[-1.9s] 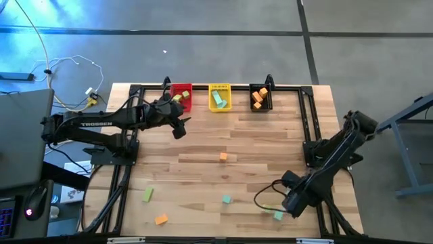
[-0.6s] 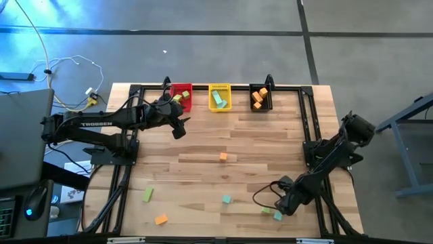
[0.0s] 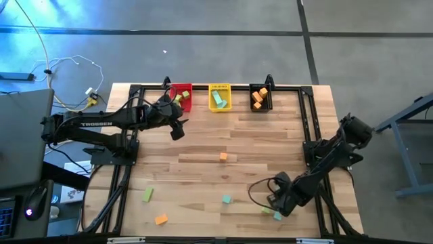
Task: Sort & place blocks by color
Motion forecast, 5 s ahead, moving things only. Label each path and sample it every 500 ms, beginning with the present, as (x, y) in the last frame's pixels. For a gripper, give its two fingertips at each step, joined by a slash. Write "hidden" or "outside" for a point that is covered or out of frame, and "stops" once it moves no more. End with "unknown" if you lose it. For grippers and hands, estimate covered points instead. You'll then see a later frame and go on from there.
teal cube: hidden (252, 164) (235, 132) (225, 102) (224, 95) (223, 98) hidden (224, 102) stops
robot's left gripper: (184, 110)/(188, 119) (187, 120)/(189, 129) (179, 133)/(179, 143) (171, 144)/(172, 153) (169, 153)/(170, 162) (164, 164)/(166, 173) (158, 176)/(160, 185) (160, 193)/(159, 203) (157, 202)/(155, 211) (154, 202)/(154, 214) (155, 205)/(156, 216)
robot's right gripper: (278, 195)/(282, 193) (253, 169)/(256, 167) (226, 137)/(228, 134) (225, 105)/(227, 103) (221, 99)/(223, 98) (219, 101)/(224, 98) (213, 105)/(218, 102) (202, 121)/(206, 116) (199, 133)/(203, 128) (198, 144)/(202, 138) (200, 145)/(204, 139)

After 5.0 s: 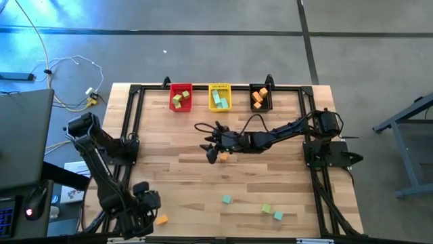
orange rectangular block: (161, 220) (161, 220) (161, 220) hidden hidden hidden hidden hidden hidden hidden (221, 148)
robot's left gripper: (155, 205)/(156, 216) (155, 211)/(157, 223) (156, 213)/(157, 224) (159, 213)/(160, 224) (166, 209)/(164, 220) (169, 210)/(167, 221) (168, 208)/(167, 219) (168, 208)/(167, 213) (175, 192)/(175, 197) (195, 174)/(195, 179) (220, 150)/(221, 155)
robot's right gripper: (200, 145)/(204, 139) (201, 146)/(206, 140) (201, 146)/(206, 140) (201, 146)/(206, 140) (201, 146)/(206, 140) (201, 146)/(206, 141) (201, 149)/(205, 144) (201, 152)/(205, 146) (203, 139)/(207, 132) (218, 134)/(222, 126) (229, 130)/(234, 121)

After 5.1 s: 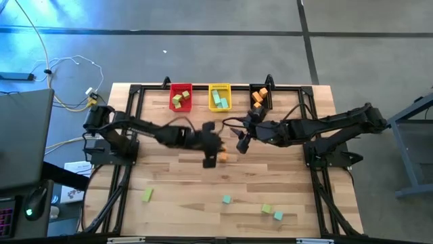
orange rectangular block: (221, 148) (227, 119) (228, 94) (228, 88) (228, 85) (228, 84) (228, 84) (228, 85) (227, 86) (228, 92) (228, 87)
robot's left gripper: (224, 144)/(224, 149) (231, 118)/(232, 122) (230, 91)/(232, 95) (230, 82)/(232, 85) (229, 80)/(232, 83) (230, 81)/(232, 84) (229, 79)/(232, 82) (230, 80)/(232, 84) (229, 81)/(232, 84) (231, 87)/(232, 92) (229, 83)/(231, 88)
robot's right gripper: (231, 127)/(236, 119) (235, 113)/(241, 106) (238, 103)/(245, 97) (237, 100)/(244, 94) (232, 98)/(238, 91) (225, 97)/(231, 90) (224, 92)/(231, 85) (228, 88)/(231, 85) (230, 89)/(232, 87) (229, 98)/(235, 91) (229, 100)/(235, 93)

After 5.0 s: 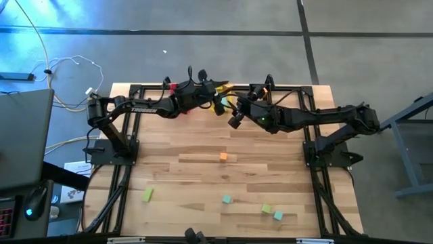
orange rectangular block: (228, 87) (228, 81) (229, 83) (229, 83) (229, 85) (230, 86) hidden hidden hidden hidden (258, 100)
robot's left gripper: (229, 83)/(231, 88) (229, 77)/(232, 82) (230, 79)/(233, 84) (230, 79)/(233, 84) (230, 82)/(234, 87) (230, 83)/(234, 88) (231, 84)/(235, 90) (224, 82)/(231, 92) (223, 98)/(226, 107) (216, 115)/(218, 123) (208, 122)/(210, 130)
robot's right gripper: (229, 100)/(235, 93) (233, 90)/(240, 83) (229, 87)/(236, 79) (228, 86)/(235, 79) (224, 87)/(231, 80) (225, 88)/(228, 84) (227, 87)/(230, 83) (240, 81)/(244, 79) (253, 84)/(257, 82) (255, 87)/(259, 86) (254, 90)/(261, 87)

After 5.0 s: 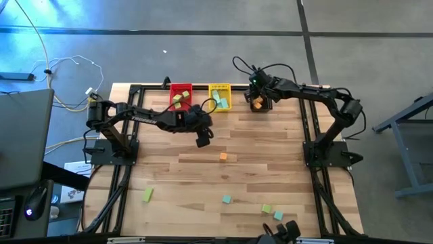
robot's right gripper: (254, 90)/(261, 87) (250, 101)/(257, 98) (253, 134)/(259, 128) (256, 165)/(260, 158) (265, 186)/(269, 178) (267, 189)/(271, 181) (267, 205)/(270, 197) (266, 213)/(269, 204) (265, 212)/(268, 205) (255, 200)/(257, 196) (234, 165)/(235, 161)

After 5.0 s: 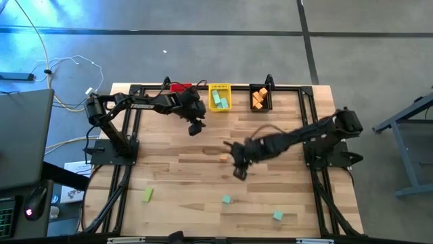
green rectangular block: hidden (221, 127) (221, 126) (221, 126) (222, 127) (221, 130) (221, 132) (221, 134) stops
robot's left gripper: (204, 119)/(205, 126) (210, 119)/(209, 126) (216, 125)/(215, 132) (220, 127)/(219, 134) (220, 128)/(219, 132) (220, 131)/(219, 135) (220, 134)/(219, 138) (222, 131)/(221, 136) (223, 135)/(222, 140) (222, 138)/(221, 141) (220, 134)/(219, 138)
robot's right gripper: (234, 165)/(235, 161) (221, 136)/(222, 132) (217, 130)/(218, 126) (219, 132)/(220, 128) (220, 133)/(221, 129) (221, 135)/(222, 131) (221, 139)/(222, 135) (221, 140)/(222, 136) (221, 142)/(222, 138) (220, 142)/(221, 137) (222, 142)/(224, 134)

